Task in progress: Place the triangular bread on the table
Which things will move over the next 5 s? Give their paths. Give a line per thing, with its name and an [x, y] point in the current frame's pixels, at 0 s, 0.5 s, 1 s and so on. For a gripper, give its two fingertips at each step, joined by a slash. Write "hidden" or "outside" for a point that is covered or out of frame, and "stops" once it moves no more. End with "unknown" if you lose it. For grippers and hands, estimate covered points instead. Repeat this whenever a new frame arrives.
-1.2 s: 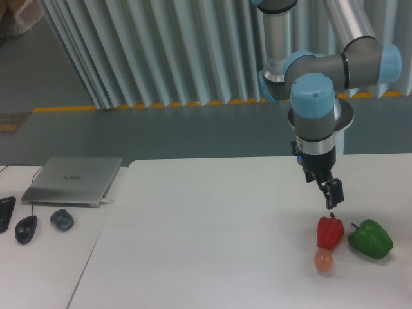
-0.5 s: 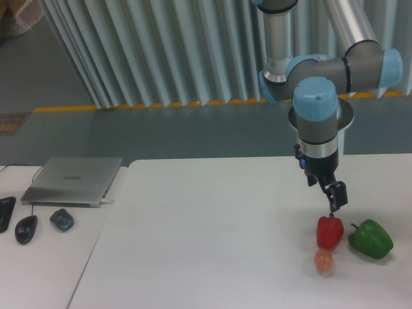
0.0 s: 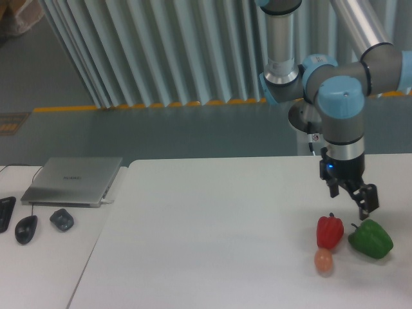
gripper: [358, 221]/[332, 201] [410, 218]/[373, 204] outside outside outside outside outside outside outside outside outside

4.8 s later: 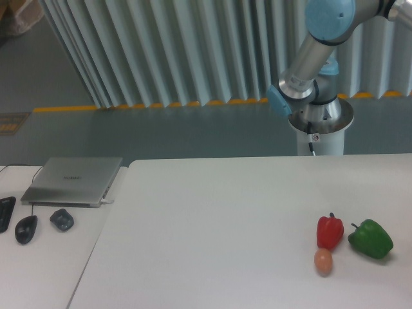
triangular bread: hidden hidden [405, 213] [359, 241] [363, 259] [383, 270] [395, 275] [384, 291] [373, 307] stops
gripper: outside outside outside [349, 241]/[343, 240] [356, 257]/[349, 255] [375, 266]/[368, 264] [391, 275]/[384, 274] [375, 273]/[365, 272] [390, 268]/[348, 261] [388, 249]/[352, 233] [360, 221]/[333, 199]

